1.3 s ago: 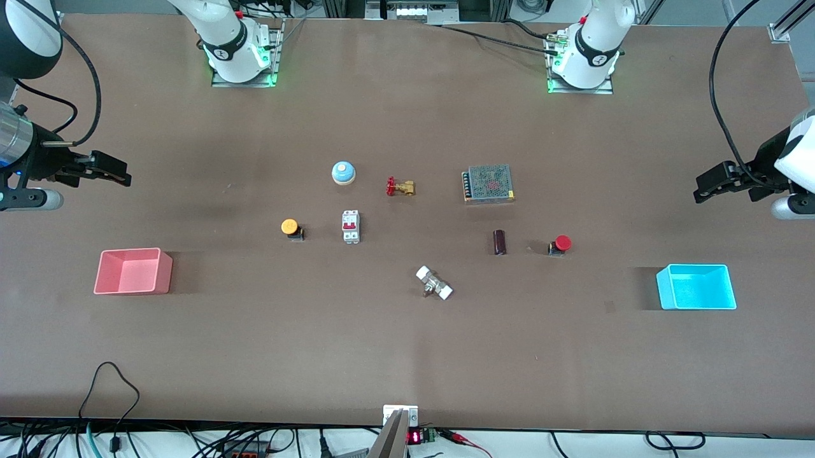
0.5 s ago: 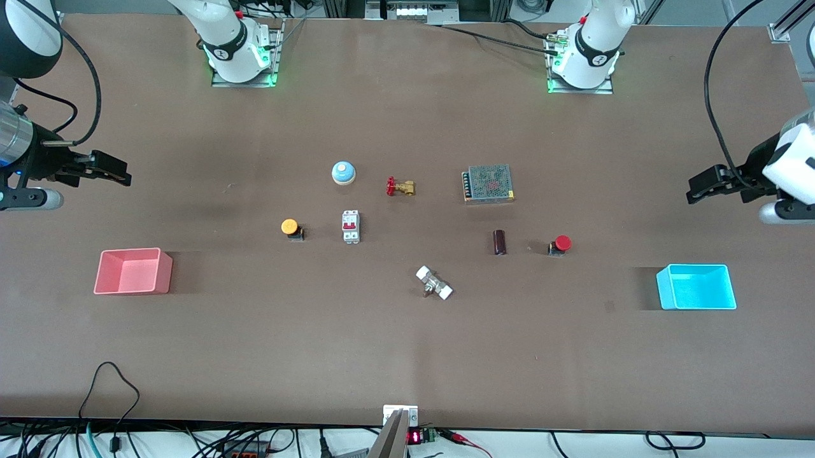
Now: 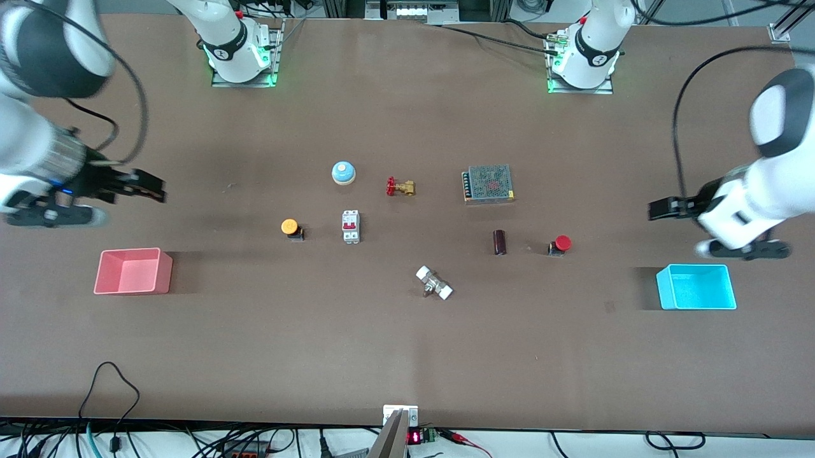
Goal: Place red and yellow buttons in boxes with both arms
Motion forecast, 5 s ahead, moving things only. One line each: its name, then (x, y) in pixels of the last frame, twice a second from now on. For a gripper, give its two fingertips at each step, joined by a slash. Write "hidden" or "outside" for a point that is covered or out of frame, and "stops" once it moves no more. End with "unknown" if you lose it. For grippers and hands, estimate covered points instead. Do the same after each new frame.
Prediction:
yellow push button: (293, 229) (293, 229) (293, 229) (293, 229) (293, 229) (293, 229) (293, 229) (292, 229) (289, 230) (256, 228) (162, 232)
red push button: (559, 246) (559, 246) (559, 246) (559, 246) (559, 246) (559, 246) (558, 251) (584, 264) (636, 279) (686, 282) (708, 287)
robot's left gripper: (650, 216)/(694, 216) (604, 228)/(642, 227) (574, 235)/(610, 236) (553, 238)/(587, 241) (544, 238)/(577, 240) (544, 239)/(571, 241) (550, 240)/(563, 241) (573, 253)/(582, 254) (616, 266)/(626, 266) (679, 269)/(688, 267) (696, 275)/(704, 274)
robot's right gripper: (116, 199)/(161, 198) (173, 216)/(214, 215) (207, 212)/(245, 212) (242, 220)/(278, 220) (258, 230)/(292, 228) (266, 227)/(299, 228) (271, 229)/(303, 229) (280, 232)/(297, 232) (281, 234)/(296, 234) (251, 233)/(268, 232) (141, 232)/(161, 230)

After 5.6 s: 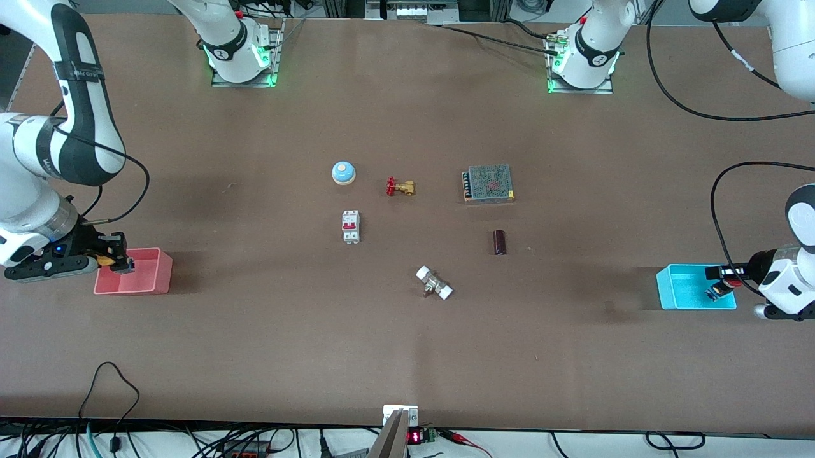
yellow push button: (115, 263) (118, 270) (121, 274) (126, 268) (129, 267) stops
red push button: (722, 288) (720, 288) (718, 288) (712, 287) (700, 284) stops
robot's left gripper: (712, 275)/(719, 275) (713, 274)/(721, 275) (712, 275)/(720, 276) (705, 274)/(712, 275) (695, 271)/(702, 272) (690, 270)/(697, 271) (680, 268)/(704, 273) (684, 274)/(721, 281) (686, 267)/(732, 277) (696, 232)/(746, 236) (682, 209)/(729, 210)
robot's right gripper: (101, 264)/(121, 261) (100, 276)/(119, 274) (110, 277)/(128, 274) (114, 269)/(131, 267) (116, 269)/(133, 266) (119, 268)/(136, 266) (115, 269)/(139, 265) (104, 271)/(139, 266) (85, 255)/(126, 250) (50, 179)/(103, 178) (48, 167)/(102, 167)

